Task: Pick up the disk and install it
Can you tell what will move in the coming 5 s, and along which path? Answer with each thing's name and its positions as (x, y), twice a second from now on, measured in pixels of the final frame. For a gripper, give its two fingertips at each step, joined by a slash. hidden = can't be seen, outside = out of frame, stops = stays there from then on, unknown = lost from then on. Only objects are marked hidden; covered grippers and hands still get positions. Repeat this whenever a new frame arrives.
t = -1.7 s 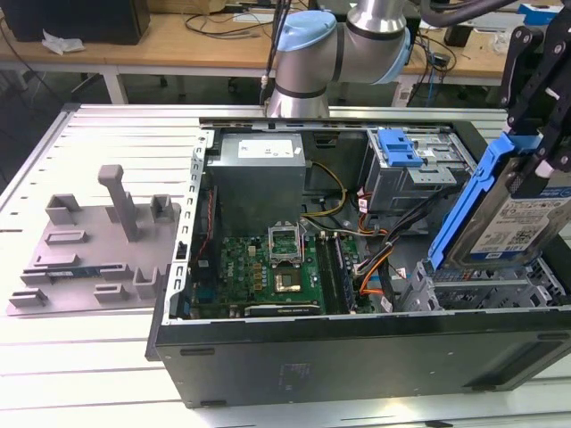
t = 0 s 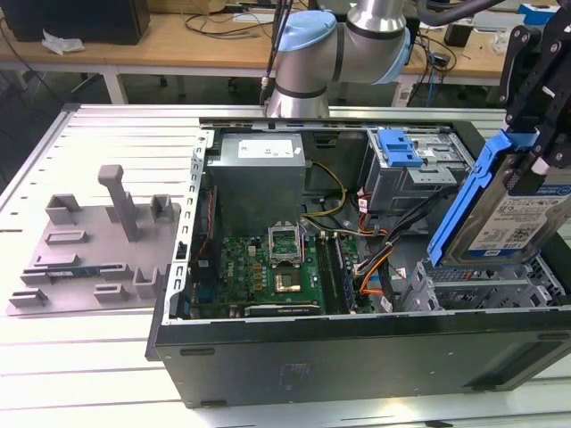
hard disk in blue caddy: (509, 202) (509, 203) (509, 204) (509, 207) (508, 209) (508, 209) (508, 209) (508, 210) stops

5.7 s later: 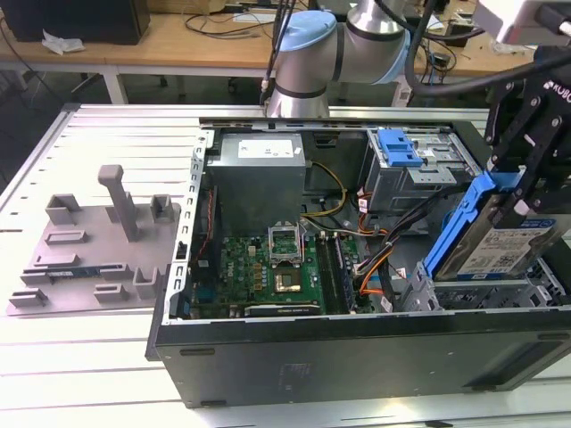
hard disk in blue caddy: (496, 233) (494, 238) (490, 246) (482, 259) (468, 280) (461, 292) (456, 301) stops
gripper: (493, 192)/(508, 213) (489, 201)/(503, 223) (486, 208)/(499, 230) (482, 217)/(495, 238) (478, 225)/(490, 246) (475, 219)/(494, 251) (474, 219)/(494, 251) (474, 219)/(494, 251) (474, 219)/(493, 251) (461, 199)/(479, 226) (454, 187)/(472, 210)

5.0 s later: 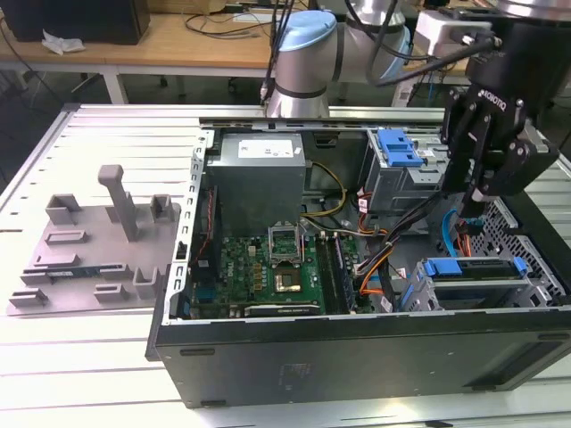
gripper: (454, 187)/(472, 210) (456, 191)/(476, 210) (458, 186)/(479, 202) (462, 184)/(476, 192) (468, 177)/(482, 184) (492, 178)/(508, 184) (498, 178)/(514, 184) (507, 177)/(523, 183) (501, 181)/(513, 187) (495, 184)/(506, 190) (488, 179)/(499, 185)

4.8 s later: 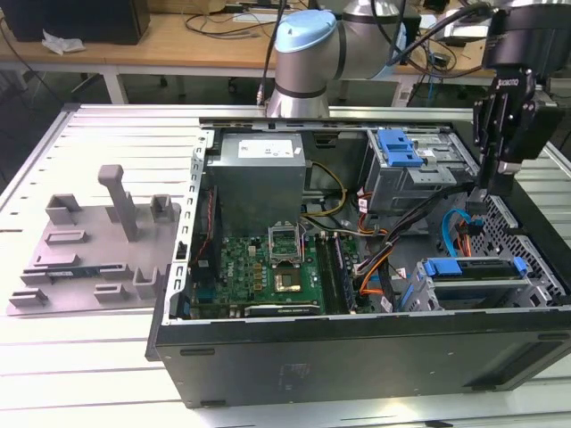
gripper: (492, 181)/(502, 187) (485, 180)/(494, 186) (481, 187)/(490, 193) (478, 192)/(487, 198) (480, 192)/(489, 198) (482, 194)/(491, 199) (481, 194)/(490, 200) (480, 195)/(488, 201) (478, 195)/(486, 200) (476, 196)/(484, 201) (479, 199)/(481, 200)

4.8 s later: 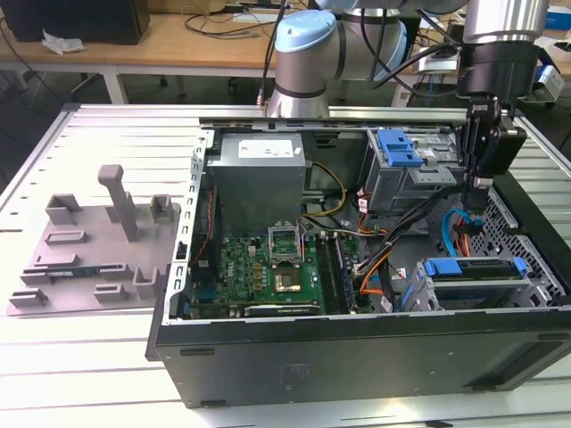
multicoloured power cable with black connector: (463, 234) (463, 234) (463, 234) (463, 234) (466, 234) (470, 235) (476, 239) (481, 243) stops
gripper: (479, 199)/(481, 200) (479, 199)/(482, 200) (479, 199)/(482, 200) (480, 200)/(482, 201) (484, 200)/(487, 201) (491, 205)/(493, 207) (498, 211)/(501, 213) (508, 227)/(511, 230) (506, 229)/(509, 232) stops

